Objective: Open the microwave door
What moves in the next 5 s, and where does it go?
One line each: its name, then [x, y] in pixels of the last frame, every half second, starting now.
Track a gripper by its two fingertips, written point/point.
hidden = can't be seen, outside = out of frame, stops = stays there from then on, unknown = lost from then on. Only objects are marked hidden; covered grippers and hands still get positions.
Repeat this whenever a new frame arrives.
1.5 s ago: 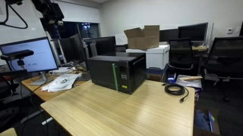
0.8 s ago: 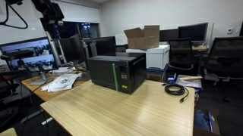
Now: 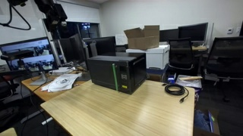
robot gripper: [55, 35]/[66, 31] [69, 46]/[79, 42] [83, 56]/[93, 53] [95, 65]/[104, 62] [96, 67]/[106, 65] [98, 70]/[108, 69] [102, 73]/[112, 71] [107, 75]/[117, 74] [114, 77]/[124, 77] [108, 79]/[117, 80] [111, 78]/[121, 79]

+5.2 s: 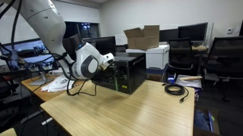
black microwave door with green handle: [104, 74] [104, 74] [104, 74] [103, 74] [100, 76] [97, 77] [94, 78] [91, 78] [94, 78] stops
robot gripper: [113, 78]/[122, 79] [113, 80]/[119, 81] [114, 81]/[117, 82] [113, 82]/[115, 83] [106, 86]/[108, 87] [98, 89]/[101, 90] [91, 89]/[94, 90] [84, 89]/[86, 89] [67, 89]/[69, 89] [68, 75]/[71, 74] [79, 58]/[82, 57]

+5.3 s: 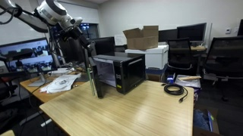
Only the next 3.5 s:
black microwave door with green handle: [95, 78] [95, 78] [88, 78] [81, 79] [74, 79] [72, 78] stops
robot gripper: [89, 51]/[92, 49] [100, 57]/[102, 56] [91, 60]/[93, 59] [82, 64]/[84, 63] [73, 65]/[75, 65] [73, 66]/[76, 65] [80, 69]/[83, 69] [84, 71]/[87, 71]

